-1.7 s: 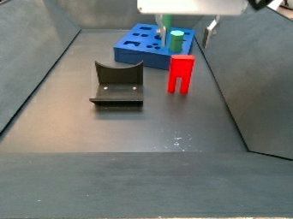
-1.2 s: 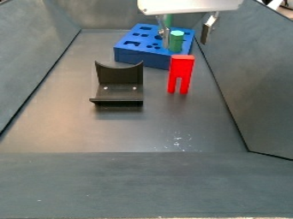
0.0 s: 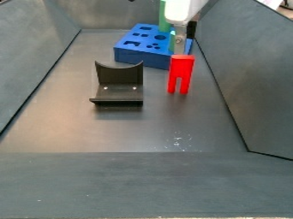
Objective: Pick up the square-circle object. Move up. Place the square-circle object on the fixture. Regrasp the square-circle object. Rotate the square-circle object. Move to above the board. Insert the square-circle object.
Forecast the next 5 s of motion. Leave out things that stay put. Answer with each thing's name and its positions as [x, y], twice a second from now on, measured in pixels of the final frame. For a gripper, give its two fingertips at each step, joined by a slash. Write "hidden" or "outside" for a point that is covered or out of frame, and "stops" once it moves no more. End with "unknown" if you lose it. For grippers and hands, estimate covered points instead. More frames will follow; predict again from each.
gripper: [189, 39]/[179, 52] [182, 38]/[187, 53] [176, 38]/[193, 53] [172, 39]/[199, 52] [168, 41]/[202, 49] [166, 44]/[203, 47] [167, 47]/[203, 48] [166, 62]/[200, 62] [166, 69]/[198, 69] stops

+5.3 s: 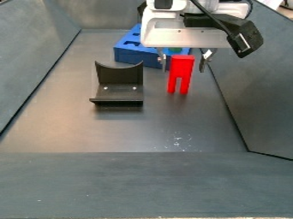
gripper: [166, 71]/[198, 71] [166, 71]/[198, 71] [166, 71]/[198, 71] [166, 71]/[198, 71] [166, 71]/[198, 71] [166, 71]/[198, 71] [175, 70]/[189, 70] stops

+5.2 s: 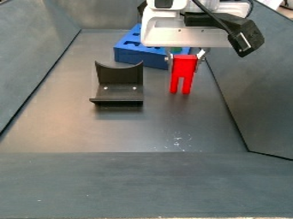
red two-legged square-circle peg: [183, 73] [183, 73] [183, 73] [183, 73] [183, 73] [184, 71] [189, 55] [196, 37] [202, 18] [203, 6] [201, 0]
gripper: [175, 70]/[189, 70] [175, 70]/[189, 70] [175, 70]/[189, 70] [175, 70]/[189, 70] [175, 70]/[189, 70] [175, 68]/[190, 68] [181, 51]/[197, 51] [186, 34]/[203, 35] [191, 12]/[211, 13] outside outside

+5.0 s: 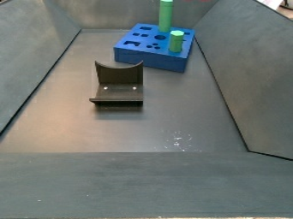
red two-legged square-circle peg: [201, 0] hidden hidden hidden hidden [180, 1] [184, 2] [185, 3] [186, 6] [185, 8] [185, 10]
gripper: outside outside outside outside outside outside outside outside [179, 2]/[190, 2] [179, 4]/[190, 5] [179, 6]/[189, 7]

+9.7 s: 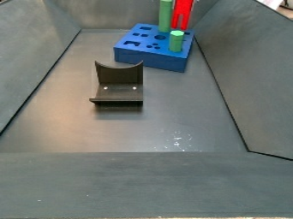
red two-legged square-circle peg: [182, 12] [184, 12] [184, 13] [185, 13] [186, 15] [187, 16] [188, 17] [188, 17] [186, 16] [184, 15] [183, 15]
gripper: [176, 8]/[187, 9] [178, 9]/[188, 10] [179, 6]/[189, 7] [180, 10]/[190, 11] [181, 11]/[191, 12] [180, 11]/[191, 13] [182, 13]/[193, 14] [183, 14]/[194, 15] [181, 12]/[192, 13] [179, 11]/[189, 13] [177, 11]/[188, 13]

